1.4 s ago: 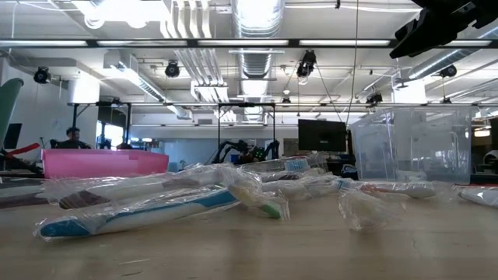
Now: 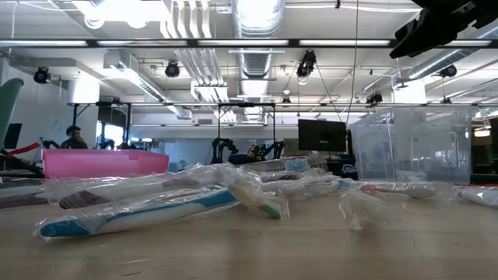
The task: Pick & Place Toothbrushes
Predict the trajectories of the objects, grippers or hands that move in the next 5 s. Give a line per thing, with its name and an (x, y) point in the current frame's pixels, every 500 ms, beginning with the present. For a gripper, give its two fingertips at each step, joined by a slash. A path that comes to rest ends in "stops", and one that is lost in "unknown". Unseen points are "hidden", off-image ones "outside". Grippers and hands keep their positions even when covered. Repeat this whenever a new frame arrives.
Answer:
robot's left gripper: outside outside outside outside outside outside outside outside (158, 40)/(158, 39) (146, 62)/(146, 61) (142, 87)/(142, 87)
robot's right gripper: (392, 57)/(392, 57) (393, 57)/(392, 57) (392, 57)/(392, 57) (392, 57)/(392, 57) (392, 57)/(392, 57) (392, 57)/(392, 57) (392, 57)/(392, 57) (390, 60)/(389, 60) (356, 33)/(356, 33) (329, 20)/(329, 20) (321, 10)/(321, 10)

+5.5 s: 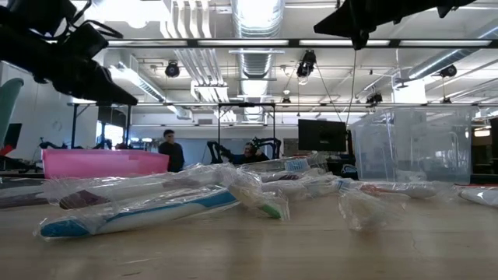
robot's left gripper: (136, 113)/(135, 114) (132, 125)/(130, 125) (132, 123)/(132, 124) (127, 124)/(128, 125) stops
robot's right gripper: (313, 31)/(313, 31) (305, 51)/(305, 52) (281, 64)/(281, 64) (288, 78)/(288, 78) (270, 56)/(270, 56) (247, 105)/(247, 106) (232, 139)/(232, 140) (241, 169)/(243, 169) (245, 170)/(247, 171) (244, 165)/(245, 164) (252, 176)/(253, 175)

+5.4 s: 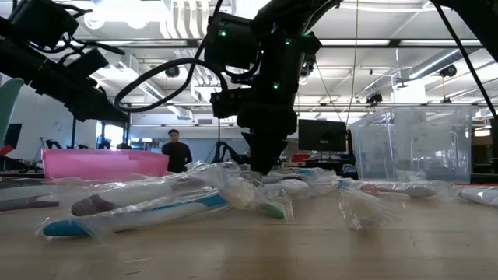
wrapped blue and white toothbrush: (257, 174) (251, 161) (300, 110) (333, 81) (341, 98) (363, 140) (350, 132) (336, 124) (322, 98) (308, 67) (295, 27)
robot's left gripper: (126, 125)/(127, 127) (126, 125)/(127, 127) (126, 125)/(127, 127) (126, 125)/(127, 127) (126, 125)/(127, 127) (126, 125)/(127, 127) (126, 125)/(127, 127) (126, 125)/(127, 127) (126, 125)/(127, 127) (136, 116)/(137, 116) (158, 75)/(157, 69)
robot's right gripper: (254, 185)/(255, 183) (253, 164)/(253, 164) (308, 112)/(308, 112) (343, 80)/(342, 80) (354, 106)/(353, 107) (361, 154)/(360, 154) (375, 183)/(375, 183) (340, 137)/(340, 137) (315, 100)/(313, 100) (304, 82)/(303, 81) (297, 28)/(296, 26)

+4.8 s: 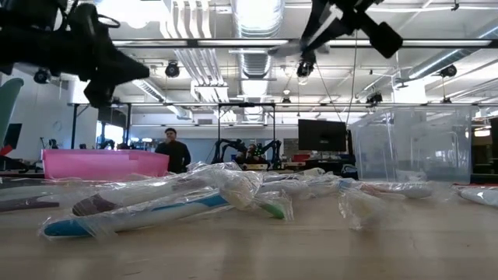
wrapped blue and white toothbrush: (300, 48) hidden hidden hidden hidden hidden (300, 1) (280, 1) (275, 3) (283, 12) (286, 12)
robot's left gripper: (151, 86)/(151, 81) (166, 68)/(165, 62) (207, 33)/(204, 19) (258, 36)/(257, 9) (278, 11)/outside (279, 1)/outside outside outside outside (285, 26)/(285, 22) (292, 9)/(293, 8)
robot's right gripper: (300, 52)/(299, 50) outside outside outside outside (291, 4)/(290, 1) outside outside (294, 4)/outside outside (346, 18)/(347, 20)

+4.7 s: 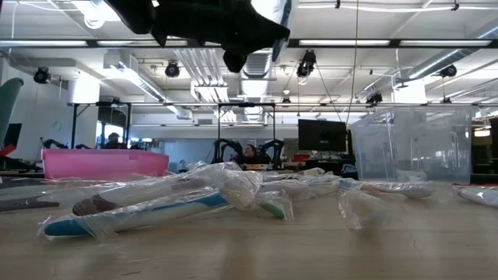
wrapped blue and white toothbrush: (286, 17) (286, 8) (283, 6) (280, 5) (278, 4) (278, 5) (279, 6) (279, 8) (315, 23) (350, 39) (376, 62)
robot's left gripper: (287, 34)/(287, 31) (293, 0)/outside outside outside outside outside outside (280, 14)/(281, 7) (244, 41)/(247, 41) stops
robot's right gripper: outside (345, 12)/(346, 19) outside outside outside outside outside outside (317, 13)/(318, 14) (361, 38)/(362, 38) (372, 71)/(373, 71)

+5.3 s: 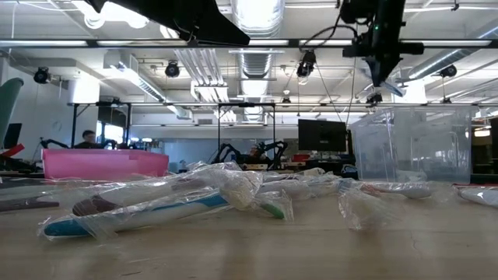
wrapped blue and white toothbrush: (383, 82) (391, 108) (401, 127) (399, 141) (401, 162) (403, 175) stops
robot's left gripper: (243, 42)/(247, 40) (243, 43)/(247, 42) (242, 44)/(246, 43) (242, 44)/(246, 43) (242, 44)/(246, 43) (242, 44)/(246, 43) (242, 44)/(246, 43) (242, 45)/(246, 43) (242, 45)/(246, 43) (240, 51)/(244, 50) (240, 52)/(244, 51)
robot's right gripper: (379, 89)/(380, 89) (391, 116)/(392, 116) (403, 134)/(404, 134) (399, 151)/(400, 151) (396, 149)/(400, 149) (392, 147)/(402, 146) (382, 131)/(393, 131) (376, 99)/(383, 99) (367, 66)/(369, 66) (370, 47)/(372, 48) (354, 55)/(355, 56)

